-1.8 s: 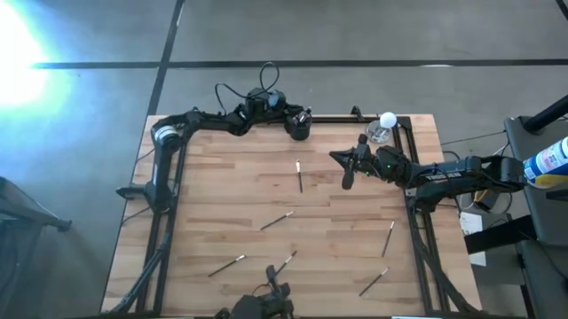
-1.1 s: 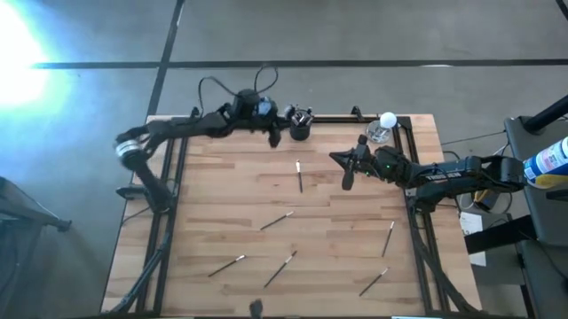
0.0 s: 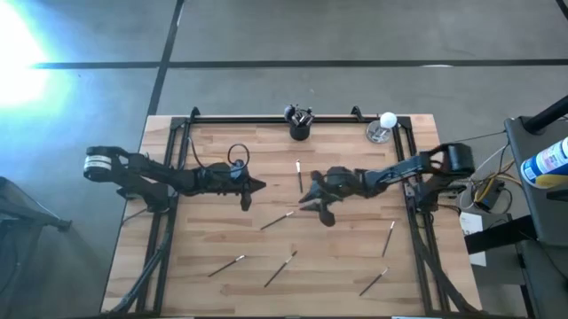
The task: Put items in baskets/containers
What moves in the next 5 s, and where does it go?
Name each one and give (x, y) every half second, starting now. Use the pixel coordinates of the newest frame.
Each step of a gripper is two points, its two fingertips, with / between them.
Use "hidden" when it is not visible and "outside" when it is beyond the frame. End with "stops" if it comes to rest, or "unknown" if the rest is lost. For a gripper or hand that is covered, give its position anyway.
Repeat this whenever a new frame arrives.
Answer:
black-handled paintbrush: (277, 221) (277, 221) (275, 215) (274, 211) (274, 208) (274, 207) (275, 205) (275, 200) (273, 195) (270, 189) (268, 190)
robot's left gripper: (267, 185)/(267, 186) (267, 187)/(267, 188) (267, 188)/(267, 188) (267, 200)/(269, 205) (262, 209)/(263, 214) (258, 211)/(259, 216) (259, 212)/(259, 212) (259, 211)/(259, 213) (258, 208)/(259, 212) (256, 210)/(257, 213) (253, 210)/(254, 214)
robot's right gripper: (300, 209)/(299, 203) (293, 213)/(292, 208) (289, 213)/(289, 212) (292, 208)/(292, 208) (291, 203)/(291, 203) (288, 203)/(288, 202) (286, 202)/(286, 202) (292, 206)/(291, 201) (284, 193)/(284, 187) (281, 188)/(281, 183) (278, 183)/(277, 177)

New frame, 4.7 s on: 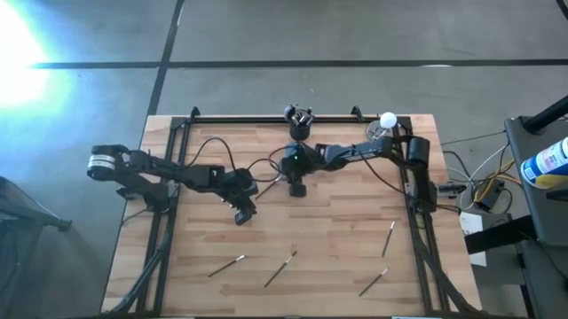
black-handled paintbrush: (269, 187) (268, 192) (267, 197) (268, 197) (269, 195) (275, 177) (280, 167) (283, 161) (292, 138) (296, 124) (297, 119)
robot's left gripper: (256, 210)/(257, 214) (252, 207)/(253, 211) (254, 199)/(255, 202) (253, 203)/(255, 206) (253, 207)/(254, 207) (269, 190)/(269, 190) (277, 174)/(277, 175) (278, 174)/(278, 174) (276, 176)/(277, 181) (274, 179)/(275, 185) (266, 187)/(268, 192)
robot's right gripper: (280, 180)/(280, 174) (280, 185)/(279, 180) (283, 192)/(283, 192) (279, 197)/(279, 197) (278, 198)/(278, 198) (293, 186)/(293, 178) (288, 163)/(289, 155) (282, 153)/(282, 152) (296, 121)/(296, 121) (298, 105)/(298, 105) (300, 109)/(305, 105)

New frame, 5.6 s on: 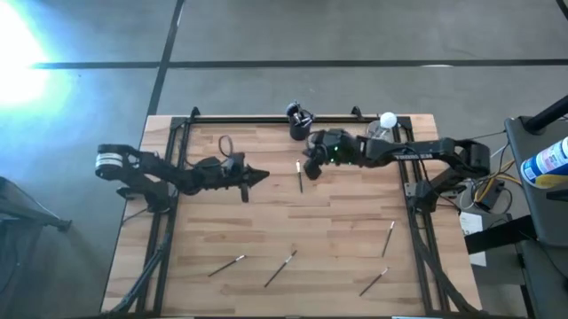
black-handled paintbrush: (300, 176) (300, 176) (300, 176) (303, 180) (307, 178) (311, 155) (312, 126) (305, 122) (299, 119) stops
robot's right gripper: (303, 152)/(303, 152) (301, 163)/(304, 162) (294, 163)/(300, 161) (296, 166)/(298, 165) (296, 160)/(297, 160) (303, 142)/(303, 142) (314, 99)/(314, 98) (297, 97)/(297, 97) (292, 102)/(292, 102) (292, 104)/(294, 101) (302, 117)/(302, 116)

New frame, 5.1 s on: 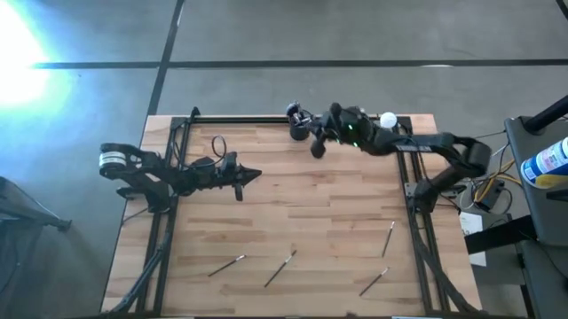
black-handled paintbrush: (227, 266) (227, 266) (227, 266) (227, 266) (227, 266) (227, 255) (247, 215) (280, 163) (293, 118) (303, 110) (302, 117)
robot's left gripper: (263, 173)/(263, 173) (272, 193)/(272, 193) (256, 225)/(256, 226) (243, 250)/(247, 256) (243, 254)/(246, 259) (247, 246)/(247, 246) (277, 203)/(277, 203) (280, 150)/(280, 150) (290, 102)/(290, 102) (305, 98)/(305, 98) (304, 101)/(304, 102)
robot's right gripper: (304, 125)/(304, 125) (321, 161)/(321, 161) (332, 169)/(332, 169) (333, 169)/(333, 169) (333, 169)/(333, 169) (333, 169)/(333, 169) (332, 169)/(332, 169) (319, 171)/(319, 171) (311, 170)/(311, 170) (317, 168)/(317, 168) (319, 169)/(319, 168)

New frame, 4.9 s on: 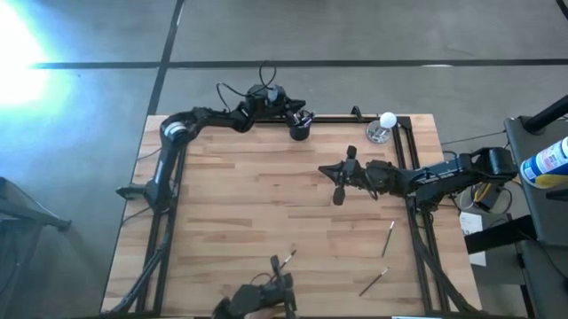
black-handled paintbrush: (375, 282) (375, 282) (375, 282) (375, 282) (375, 282) (375, 282) (375, 282) (375, 282) (372, 281) (357, 272) (330, 237)
robot's left gripper: (304, 102)/(305, 103) (298, 104)/(299, 106) (277, 149)/(277, 149) (257, 164)/(257, 164) (258, 169)/(258, 169) (259, 173)/(259, 173) (259, 175)/(259, 175) (259, 175)/(259, 175) (259, 175)/(259, 175) (265, 181)/(265, 181) (271, 210)/(271, 212)
robot's right gripper: (319, 168)/(319, 168) (318, 170)/(319, 170) (321, 172)/(321, 172) (339, 185)/(339, 185) (361, 227)/(362, 227) (380, 262)/(381, 262) (389, 271)/(392, 265) (389, 271)/(388, 264) (389, 270)/(388, 268) (383, 268)/(383, 268) (344, 221)/(343, 221)

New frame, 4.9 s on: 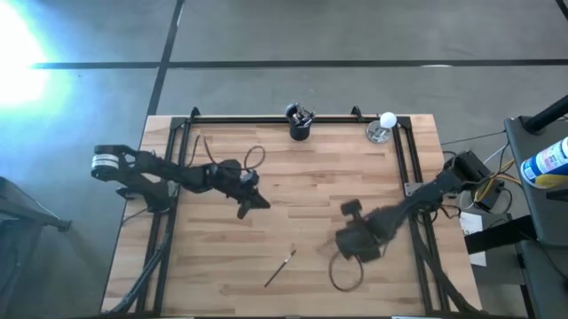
black-handled paintbrush: (333, 241) (319, 218) (309, 201) (308, 198) (308, 199) (306, 205) (304, 211) (306, 215) (306, 214) (300, 199) (292, 184)
robot's left gripper: (271, 206)/(271, 207) (281, 203)/(280, 209) (280, 201)/(279, 208) (272, 200)/(271, 207) (271, 200)/(271, 206) (271, 200)/(271, 206) (271, 201)/(271, 207) (271, 201)/(271, 207) (271, 198)/(271, 203) (268, 184)/(268, 186) (278, 171)/(277, 176)
robot's right gripper: (352, 232)/(352, 232) (310, 196)/(310, 196) (303, 198)/(303, 197) (314, 201)/(312, 197) (307, 195)/(305, 191) (311, 198)/(310, 194) (314, 212)/(314, 207) (314, 219)/(315, 215) (316, 218)/(316, 218) (304, 207)/(304, 206) (294, 187)/(294, 187)

